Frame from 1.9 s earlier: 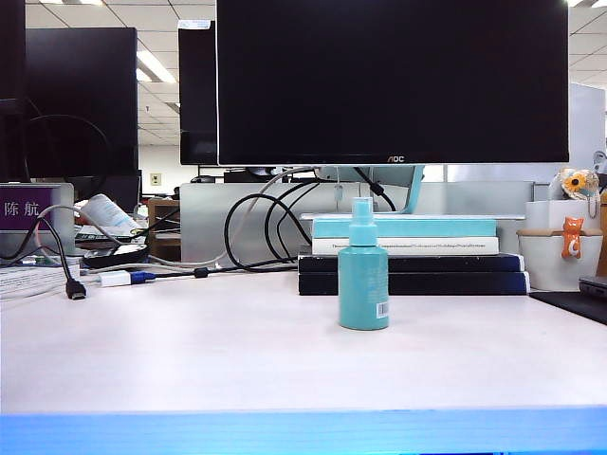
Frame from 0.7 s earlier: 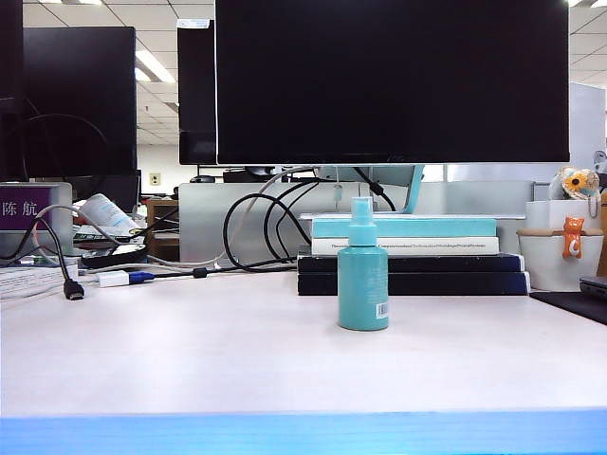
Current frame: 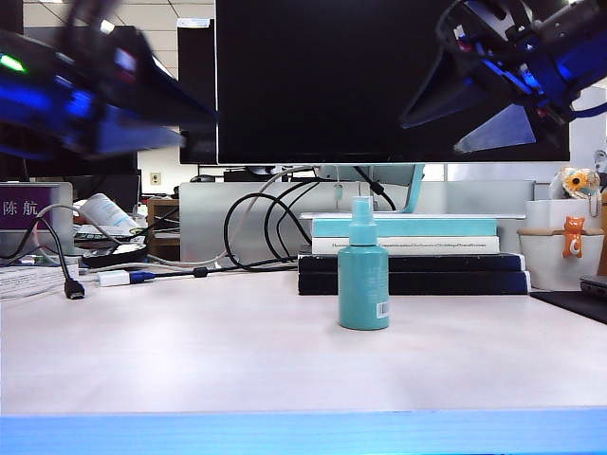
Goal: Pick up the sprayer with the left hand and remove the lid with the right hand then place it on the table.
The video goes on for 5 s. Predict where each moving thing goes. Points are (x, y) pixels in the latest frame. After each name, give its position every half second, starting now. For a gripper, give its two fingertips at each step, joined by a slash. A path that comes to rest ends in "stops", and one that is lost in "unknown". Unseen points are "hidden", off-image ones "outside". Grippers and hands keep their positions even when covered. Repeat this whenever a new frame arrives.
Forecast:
teal spray bottle: (363, 273) (363, 273) (363, 273) (372, 275) (374, 276) (393, 254) (410, 243) (469, 220) (494, 195) (496, 195) (497, 205)
clear plastic lid: (362, 210) (362, 210) (362, 210) (371, 210) (373, 209) (387, 189) (398, 174) (450, 141) (473, 117) (475, 116) (478, 129)
robot's left gripper: (184, 135)/(219, 115) (279, 224)/(293, 215) (325, 240)/(347, 238) (371, 285)/(392, 286) (379, 290)/(405, 295) (408, 277)/(424, 276) (432, 271)/(436, 250) (520, 254)/(521, 223) (524, 218)/(528, 187) (525, 223)/(528, 191) (519, 235)/(529, 205)
robot's right gripper: (403, 118)/(453, 148) (434, 93)/(467, 144) (452, 129)/(491, 184) (460, 145)/(499, 197) (461, 147)/(501, 198) (461, 149)/(502, 197) (450, 123)/(483, 177) (439, 114)/(464, 164) (445, 128)/(456, 155) (444, 125)/(458, 156) (449, 139)/(454, 149)

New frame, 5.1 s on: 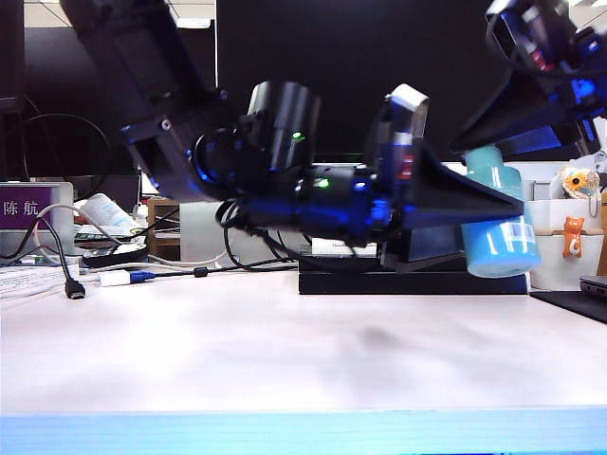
teal spray bottle: (497, 208) (503, 209) (511, 228) (346, 234) (279, 270) (254, 268) (244, 271) stops
clear plastic lid: (479, 134) (483, 137) (459, 82) (485, 125) (460, 224) (461, 287) (452, 294) (428, 258) hidden hidden (418, 292)
robot's left gripper: (515, 242)/(530, 216) (536, 242)/(556, 222) (551, 255)/(553, 224) (360, 251)/(373, 242) (264, 271)/(284, 276) (234, 278)/(259, 283) (242, 282)/(275, 287) (224, 227)/(278, 229) (174, 105)/(232, 99) (141, 140)/(201, 144) (141, 142)/(201, 146)
robot's right gripper: (452, 145)/(458, 154) (454, 143)/(462, 151) (436, 79)/(441, 87) (464, 125)/(472, 130) (436, 237)/(446, 239) (437, 312)/(446, 314) (429, 309)/(452, 313) (401, 250)/(457, 265) (428, 95)/(487, 116) (436, 222)/(502, 236) (431, 270)/(496, 285)

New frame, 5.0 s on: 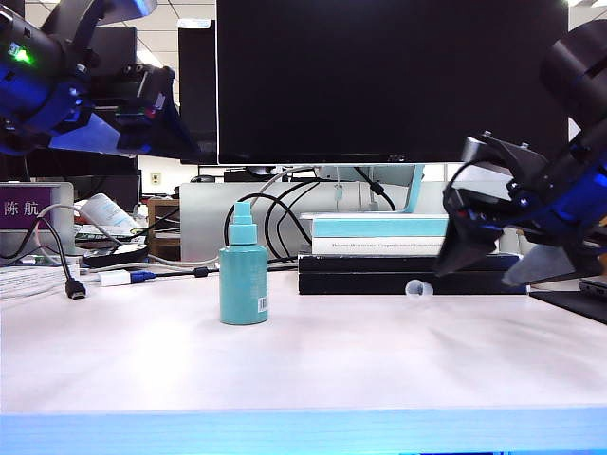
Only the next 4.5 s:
clear plastic lid: (419, 292) (399, 294) (407, 295) stops
robot's left gripper: (141, 142)/(201, 146) outside outside outside outside outside outside outside outside outside
robot's right gripper: (431, 270)/(497, 285) (429, 138)/(491, 158) outside outside outside outside outside outside outside outside

